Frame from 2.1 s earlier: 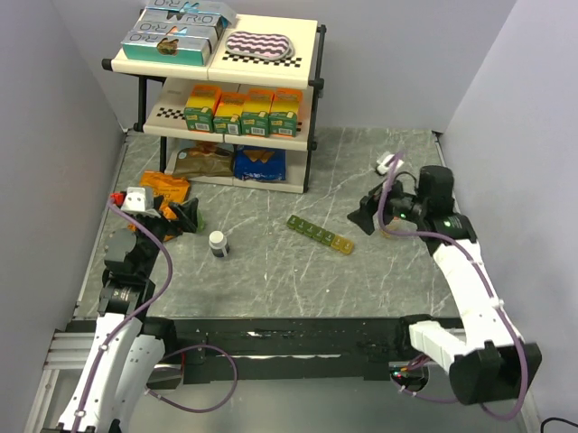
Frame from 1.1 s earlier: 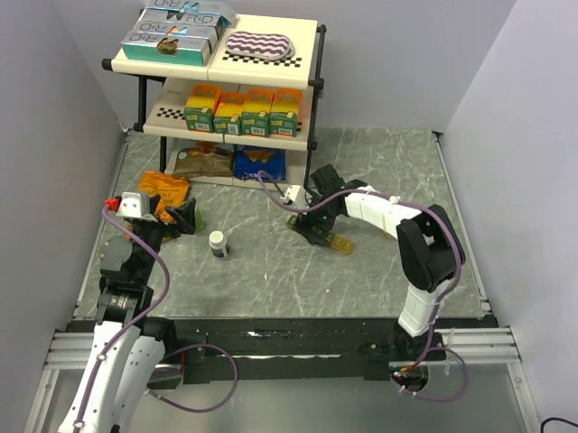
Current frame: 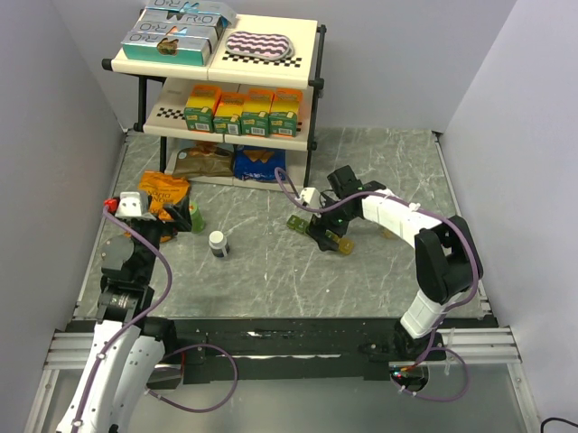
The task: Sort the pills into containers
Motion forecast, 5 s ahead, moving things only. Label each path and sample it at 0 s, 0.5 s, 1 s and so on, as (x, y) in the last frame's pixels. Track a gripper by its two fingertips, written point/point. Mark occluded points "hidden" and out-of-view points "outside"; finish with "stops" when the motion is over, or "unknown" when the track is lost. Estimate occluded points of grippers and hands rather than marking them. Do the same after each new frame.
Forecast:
green and yellow weekly pill organizer: (321, 235) (321, 235) (321, 235) (320, 235) (317, 236) (312, 238) (312, 246) (312, 250) (311, 249) (305, 246) (302, 249)
robot's left gripper: (151, 196)/(186, 196) (150, 196)/(186, 196) (151, 196)/(186, 198) (152, 196)/(187, 198) (173, 198)/(204, 201) (248, 233)/(257, 226) (279, 244)/(291, 233) (288, 246)/(295, 241) (291, 246)/(295, 243) (281, 247)/(283, 240) (281, 249)/(282, 241)
robot's right gripper: (321, 249)/(329, 226) (320, 249)/(328, 226) (319, 249)/(329, 228) (315, 245)/(322, 229) (314, 242)/(318, 230) (311, 248)/(312, 234) (310, 258)/(310, 243) (310, 259)/(309, 245) (311, 261)/(310, 244) (305, 254)/(302, 222) (297, 257)/(294, 242)

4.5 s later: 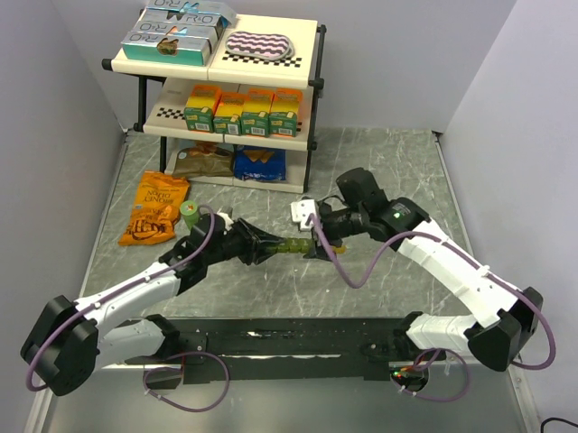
green and yellow weekly pill organizer: (305, 246) (302, 249) (294, 251) (287, 251) (283, 250) (288, 253) (293, 257) (292, 257) (289, 256) stops
robot's left gripper: (281, 247)/(283, 240) (281, 249)/(282, 242) (278, 253)/(278, 246) (275, 252)/(275, 245) (273, 244)/(273, 237) (281, 264)/(281, 256) (277, 267)/(277, 259) (276, 265)/(276, 257) (275, 261)/(274, 253) (278, 261)/(278, 254) (269, 258)/(268, 251)
robot's right gripper: (304, 255)/(301, 224) (297, 257)/(294, 243) (290, 253)/(288, 245) (286, 248)/(285, 247) (284, 234)/(284, 234) (278, 202)/(278, 202) (290, 246)/(288, 235) (292, 260)/(289, 249) (287, 251)/(287, 250) (279, 230)/(279, 230) (285, 251)/(283, 240)

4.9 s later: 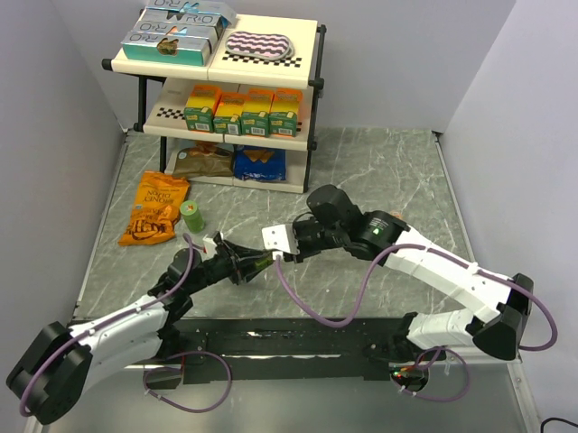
green and yellow weekly pill organizer: (290, 253) (289, 252) (294, 253) (304, 255) (310, 257) (310, 262) (312, 264) (310, 265) stops
robot's left gripper: (270, 261)/(269, 253) (268, 257)/(266, 250) (273, 258)/(273, 251) (282, 259)/(283, 254) (285, 262)/(286, 258) (265, 244)/(281, 251) (238, 232)/(253, 270) (271, 249)/(274, 288) (283, 254)/(285, 275) (286, 262)/(287, 273) (285, 269)/(286, 279)
robot's right gripper: (284, 247)/(282, 236) (280, 254)/(278, 242) (298, 270)/(289, 238) (299, 272)/(292, 246) (300, 269)/(296, 253) (304, 276)/(300, 261) (305, 281)/(301, 270) (301, 280)/(297, 269) (300, 283)/(295, 273) (302, 283)/(297, 273) (307, 277)/(299, 249)

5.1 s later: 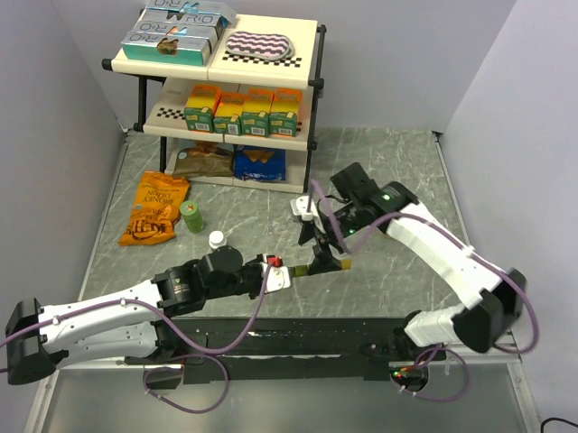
green and yellow weekly pill organizer: (310, 270) (310, 270) (306, 272) (297, 277) (301, 280) (317, 281) (309, 279) (306, 285) (308, 281) (309, 275) (308, 258)
robot's left gripper: (286, 269)/(287, 279) (287, 272)/(290, 282) (280, 279)/(283, 288) (278, 282)/(281, 290) (278, 278)/(282, 286) (291, 282)/(292, 292) (289, 277)/(290, 287) (286, 281)/(286, 291) (289, 284)/(287, 294) (291, 276)/(289, 286) (286, 257)/(284, 291)
robot's right gripper: (307, 274)/(299, 245) (299, 270)/(297, 260) (292, 270)/(292, 270) (287, 270)/(287, 270) (283, 260)/(283, 260) (282, 232)/(282, 230) (306, 259)/(304, 225) (319, 287)/(308, 254) (319, 301)/(305, 276) (311, 296)/(304, 285) (305, 284)/(300, 273)

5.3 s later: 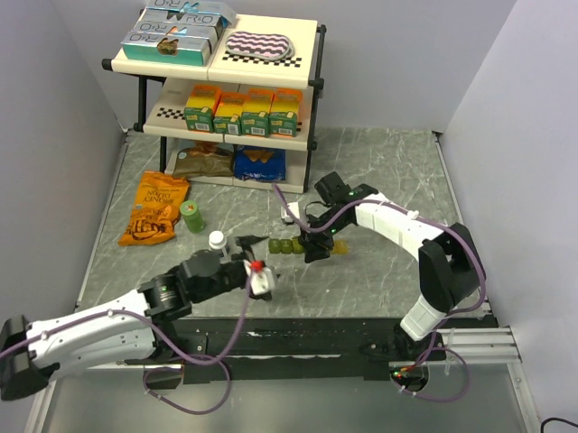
green and yellow weekly pill organizer: (308, 246) (317, 248) (316, 254) (316, 255) (316, 255) (316, 253) (316, 251) stops
robot's left gripper: (270, 238)/(280, 274) (252, 229)/(272, 261) (255, 233)/(274, 266) (261, 239)/(278, 271) (278, 245)/(288, 254) (285, 259)/(289, 261) (282, 253)/(286, 254) (287, 247)/(291, 246) (292, 240)/(295, 239) stops
robot's right gripper: (306, 262)/(305, 249) (315, 256)/(315, 243) (315, 264)/(315, 243) (316, 264)/(317, 240) (304, 256)/(307, 236) (304, 251)/(308, 235) (305, 250)/(310, 238) (306, 243)/(307, 238) (306, 241)/(308, 237) (305, 240)/(307, 237) (311, 234)/(313, 230)

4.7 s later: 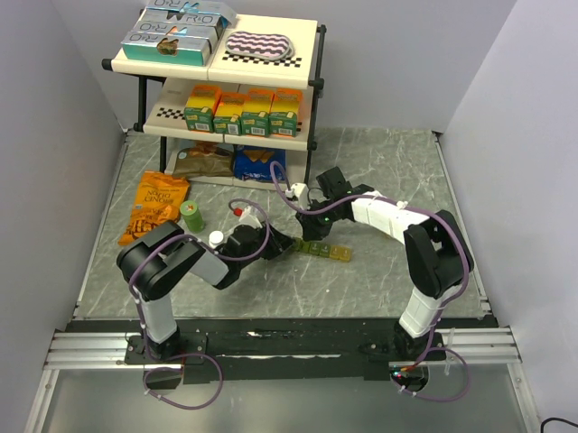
robot's left gripper: (292, 242)/(295, 241) (293, 243)/(295, 241) (294, 242)/(296, 241) (295, 241)/(298, 240) (296, 240)/(298, 239) (296, 240)/(299, 239) (296, 239)/(302, 236) (277, 210)/(294, 207) (165, 204)/(199, 203) (143, 225)/(177, 222) (146, 225)/(181, 222)
robot's right gripper: (305, 239)/(307, 236) (313, 231)/(315, 228) (315, 234)/(318, 230) (317, 230)/(320, 224) (306, 222)/(306, 222) (305, 227)/(306, 227) (306, 222)/(308, 219) (318, 224)/(324, 204) (262, 254)/(262, 224) (213, 252)/(223, 225) (211, 252)/(221, 228)

